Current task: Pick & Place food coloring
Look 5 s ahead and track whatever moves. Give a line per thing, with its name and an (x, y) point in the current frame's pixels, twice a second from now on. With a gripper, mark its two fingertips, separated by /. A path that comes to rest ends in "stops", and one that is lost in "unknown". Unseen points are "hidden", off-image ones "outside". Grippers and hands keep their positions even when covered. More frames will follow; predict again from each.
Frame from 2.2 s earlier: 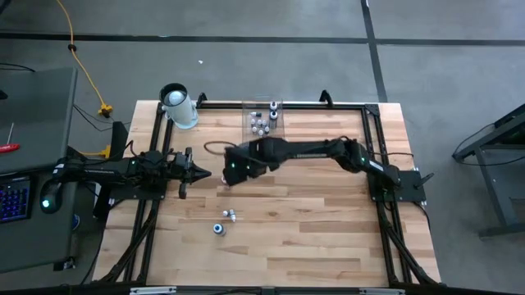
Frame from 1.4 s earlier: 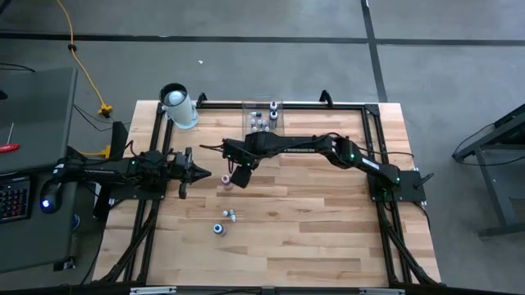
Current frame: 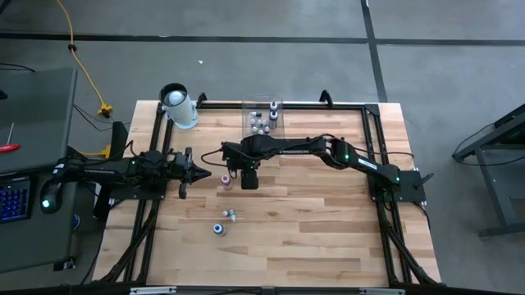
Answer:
robot's right gripper: (246, 174)/(246, 167) (246, 173)/(246, 169) (246, 173)/(246, 171) (247, 175)/(247, 173) (247, 172)/(247, 170) (245, 166)/(245, 164) (245, 142)/(246, 141) (273, 125)/(274, 124) (270, 135)/(272, 134) (262, 141)/(263, 140) (257, 140)/(258, 139)

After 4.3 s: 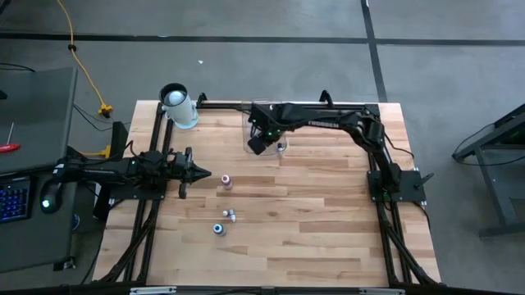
robot's right gripper: (264, 141)/(266, 140) (256, 142)/(258, 141) (257, 138)/(258, 137) (256, 137)/(258, 136) (256, 138)/(258, 136) (253, 138)/(258, 134) (250, 133)/(256, 128) (255, 136)/(260, 130) (265, 152)/(269, 144) (289, 170)/(291, 162) (317, 178)/(316, 171)

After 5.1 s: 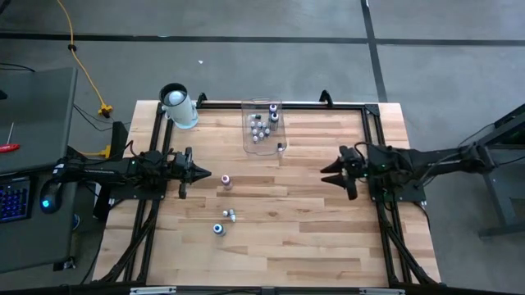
robot's left gripper: (211, 174)/(211, 174) (211, 174)/(211, 174) (211, 174)/(211, 174) (211, 174)/(211, 174) (211, 174)/(211, 174) (211, 174)/(211, 174) (211, 174)/(211, 174) (211, 170)/(211, 170) (211, 173)/(211, 173) (204, 172)/(204, 172) (197, 165)/(197, 165)

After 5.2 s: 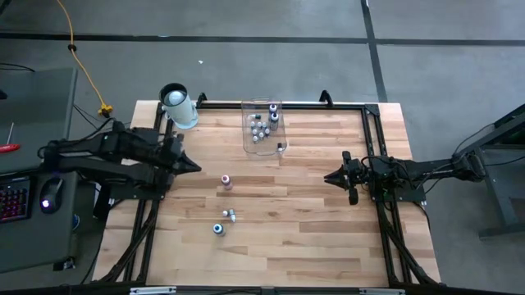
robot's left gripper: (202, 169)/(202, 170) (212, 184)/(212, 184) (227, 189)/(227, 189) (223, 197)/(222, 197) (225, 197)/(221, 206) (225, 201)/(220, 210) (226, 206)/(219, 215) (229, 210)/(222, 218) (229, 209)/(222, 217) (230, 208)/(223, 215) (227, 212)/(223, 216)

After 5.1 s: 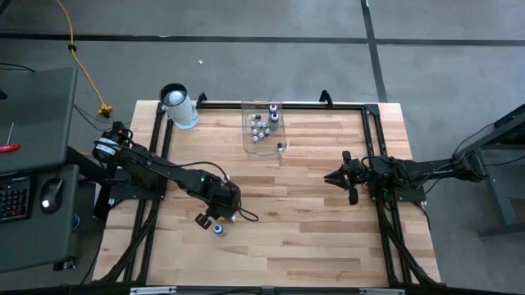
small red food coloring bottle: hidden hidden hidden (221, 208) (218, 206) (231, 181) (242, 152) (254, 141) (262, 136) hidden hidden
robot's left gripper: (226, 212)/(223, 216) (226, 213)/(224, 215) (224, 210)/(222, 213) (220, 206)/(218, 209) (218, 206)/(216, 209) (232, 184)/(231, 187) (243, 149)/(243, 152) (253, 138)/(253, 140) (262, 134)/(262, 136) (267, 138)/(267, 140) (270, 138)/(270, 141)

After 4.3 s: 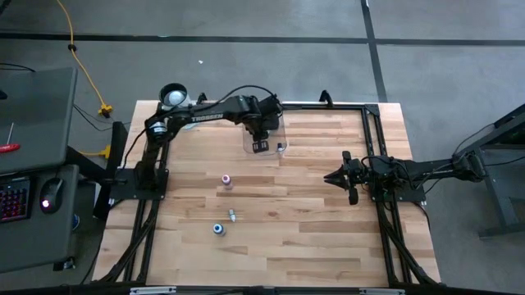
robot's left gripper: (265, 136)/(266, 138) (270, 139)/(270, 141) (268, 138)/(269, 140) (269, 142)/(270, 144) (267, 140)/(270, 145) (269, 130)/(272, 136) (267, 126)/(267, 133) (248, 149)/(246, 156) (216, 179)/(215, 187) (210, 197)/(210, 205) (204, 218)/(202, 226)

